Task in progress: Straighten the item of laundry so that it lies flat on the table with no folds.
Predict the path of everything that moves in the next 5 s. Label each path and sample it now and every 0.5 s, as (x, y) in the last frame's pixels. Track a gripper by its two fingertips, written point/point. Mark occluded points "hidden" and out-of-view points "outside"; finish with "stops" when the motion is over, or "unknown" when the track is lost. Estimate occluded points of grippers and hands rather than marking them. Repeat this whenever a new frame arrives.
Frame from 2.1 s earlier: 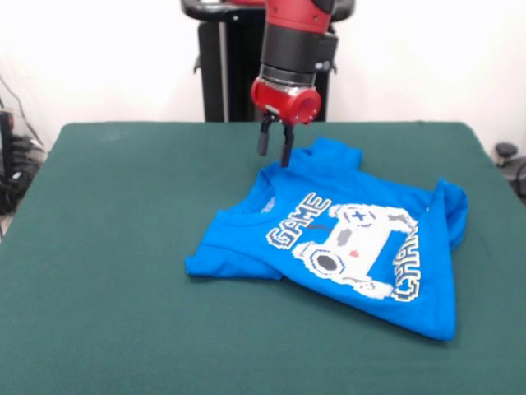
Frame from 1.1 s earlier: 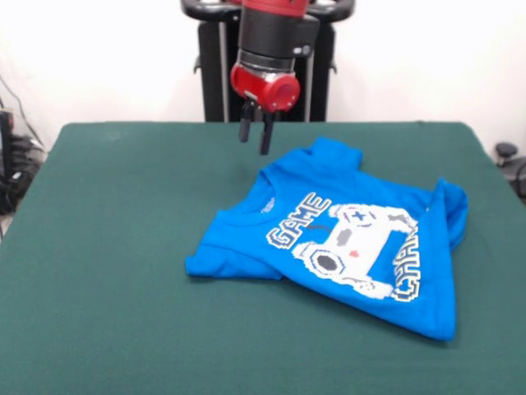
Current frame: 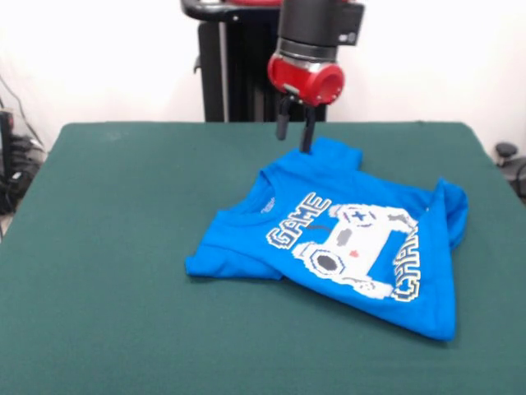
gripper: (297, 150)/(281, 140) (330, 164)/(311, 155) (378, 169)/(354, 161) (394, 186)/(370, 177) (382, 201)/(360, 191) (397, 193)/(375, 183) (408, 192)/(385, 182) (415, 197)/(392, 187) (420, 198)/(397, 188) (436, 196)/(412, 187) (437, 207)/(414, 197)

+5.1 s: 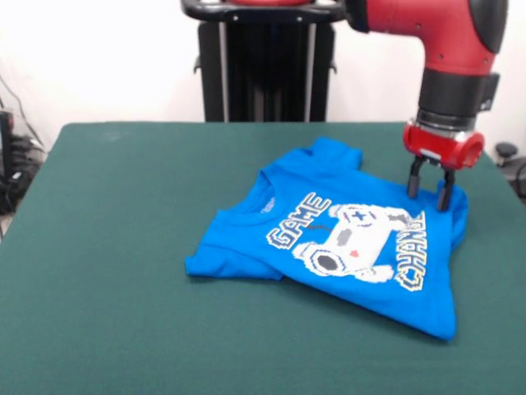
gripper: (439, 210)/(416, 200) (446, 218)/(423, 208) (468, 210)/(443, 201) (505, 198)/(476, 192) (504, 194)/(475, 187) (457, 192)/(431, 185) (370, 182)/(350, 174) (290, 171)/(276, 163) (244, 179)/(235, 171) (233, 178)/(224, 169) (245, 181)/(235, 171)

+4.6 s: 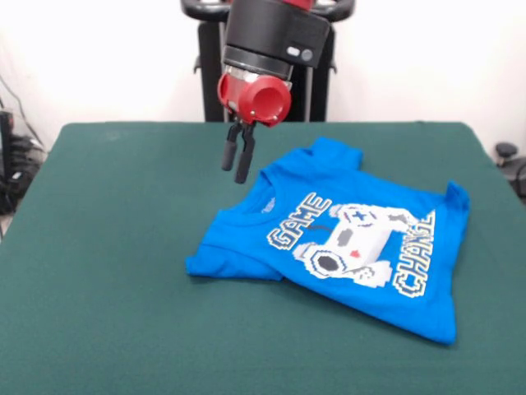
gripper: (232, 178)/(224, 169) (249, 182)/(239, 172) (279, 182)/(267, 172) (285, 187)/(272, 177) (288, 192)/(275, 180) (291, 191)/(279, 179) (294, 193)/(282, 181) (283, 183)/(282, 182) stops

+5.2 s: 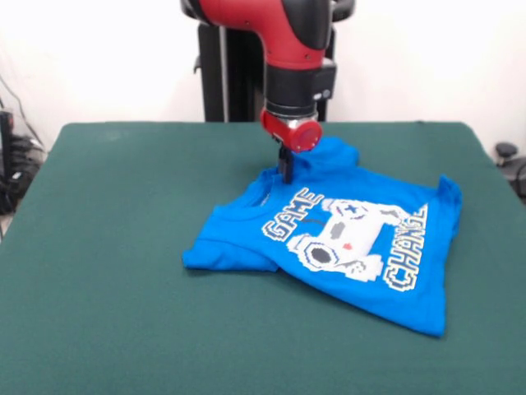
blue printed T-shirt: (339, 230) (339, 230) (346, 221) (357, 193) (357, 187) stops
gripper: (283, 182)/(283, 182) (283, 182)/(283, 182) (303, 171)/(303, 171) (340, 138)/(340, 138) (344, 130)/(344, 130) (356, 134)/(345, 126) (341, 137)/(329, 126) (318, 133)/(307, 122) (281, 157)/(272, 145) (243, 177)/(237, 164) (224, 184)/(219, 171)

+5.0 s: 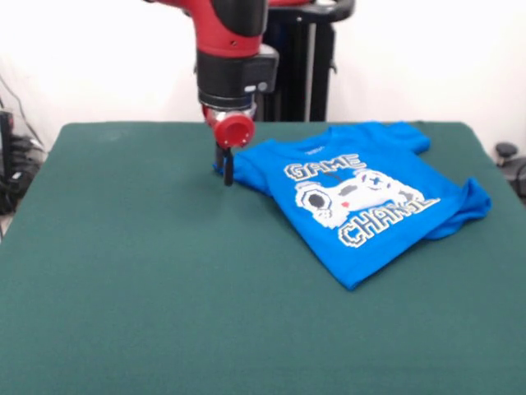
gripper: (224, 184)/(219, 171) (213, 177)/(207, 164) (222, 162)/(215, 149) (228, 165)/(222, 153) (228, 166)/(222, 155) (228, 163)/(224, 158) (227, 155)/(227, 155) (214, 150)/(209, 144) (221, 154)/(213, 145) (231, 159)/(223, 150) (244, 171)/(235, 162)

